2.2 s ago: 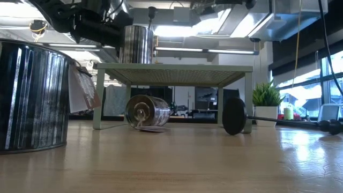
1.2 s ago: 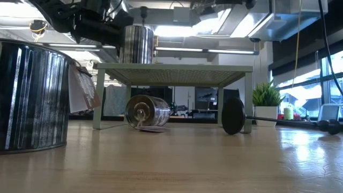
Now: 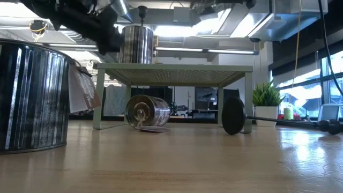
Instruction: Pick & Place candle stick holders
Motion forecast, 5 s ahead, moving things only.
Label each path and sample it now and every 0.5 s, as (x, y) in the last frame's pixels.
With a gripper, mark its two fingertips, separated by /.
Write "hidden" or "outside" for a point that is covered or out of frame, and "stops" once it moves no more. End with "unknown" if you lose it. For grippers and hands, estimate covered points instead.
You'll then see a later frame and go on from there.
robot's left gripper: (132, 51)/(133, 49) (127, 61)/(127, 61) (122, 67)/(122, 67) (125, 75)/(125, 75) (127, 77)/(127, 76) (128, 76)/(128, 76) (131, 77)/(131, 77) (131, 66)/(131, 66) (121, 49)/(121, 49) (93, 35)/(93, 35) (80, 23)/(80, 23)
robot's right gripper: outside/(216, 2) outside/(217, 5) (212, 3)/(217, 10) (212, 3)/(217, 10) (212, 3)/(217, 10) (212, 3)/(217, 10) (212, 3)/(217, 10) (212, 3)/(217, 10) outside/(211, 4) outside outside

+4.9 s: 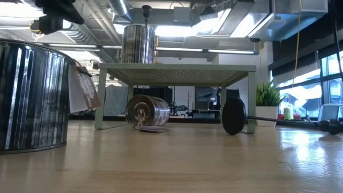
robot's left gripper: (82, 24)/(82, 24) (59, 5)/(59, 5) outside outside outside outside outside (7, 14)/(7, 14) (17, 20)/(17, 20) (20, 24)/(20, 24) (13, 23)/(13, 23)
robot's right gripper: outside outside outside outside outside outside outside/(93, 20) (119, 100)/(138, 104) (128, 96)/(148, 98) (134, 98)/(152, 99) (129, 107)/(147, 108)

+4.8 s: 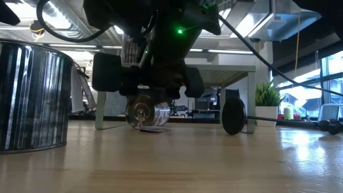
ribbed silver can with paper tag: (148, 112) (148, 112) (148, 112) (150, 112) (152, 112) (151, 112) (146, 112) (140, 112) (132, 112) (128, 112) (128, 112)
robot's left gripper: (16, 23)/(16, 23) (5, 33)/(5, 33) (4, 25)/(3, 25) outside outside outside outside outside outside outside outside
robot's right gripper: (132, 103)/(149, 104) (131, 109)/(149, 110) (132, 110)/(150, 111) (141, 115)/(159, 115) (148, 102)/(166, 102) (156, 102)/(173, 101) (149, 105)/(166, 105) (142, 128)/(160, 128) (132, 122)/(150, 122) (126, 114)/(144, 116) (121, 106)/(138, 109)

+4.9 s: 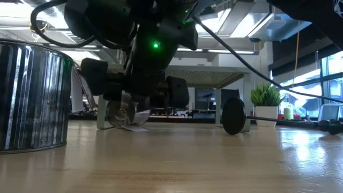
ribbed silver can with paper tag: (128, 112) (128, 112) (129, 112) (129, 112) (126, 112) (126, 112) (135, 112) (140, 112) (150, 111) (171, 99) (280, 102)
robot's right gripper: (120, 107)/(138, 109) (124, 107)/(141, 109) (127, 108)/(142, 109) (133, 108)/(142, 109) (138, 111)/(141, 111) (144, 113)/(144, 113) (156, 114)/(156, 114) (161, 119)/(161, 119) (175, 122)/(176, 122) (198, 59)/(198, 59) (202, 31)/(202, 31)

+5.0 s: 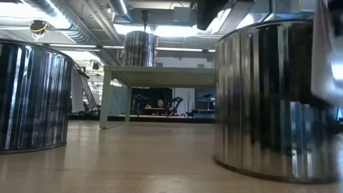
ribbed silver can with paper tag: (280, 102) (287, 101) stops
robot's right gripper: (202, 31)/(202, 31) outside outside outside outside outside outside/(297, 9) outside outside outside outside

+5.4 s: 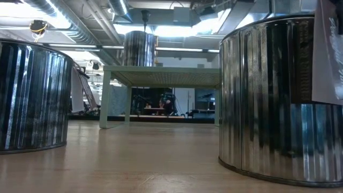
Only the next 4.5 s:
ribbed silver can with paper tag: (287, 101) (287, 101) (287, 101) (287, 101) (286, 101) (291, 99) (271, 63) (232, 20) (204, 21) (195, 34)
robot's right gripper: outside (291, 6)/(323, 34) (286, 21)/(316, 46) (285, 31)/(312, 51) (279, 47)/(304, 63) (304, 61)/(311, 65) (301, 39)/(301, 39) outside (223, 6)/(223, 6) (210, 29)/(210, 29)

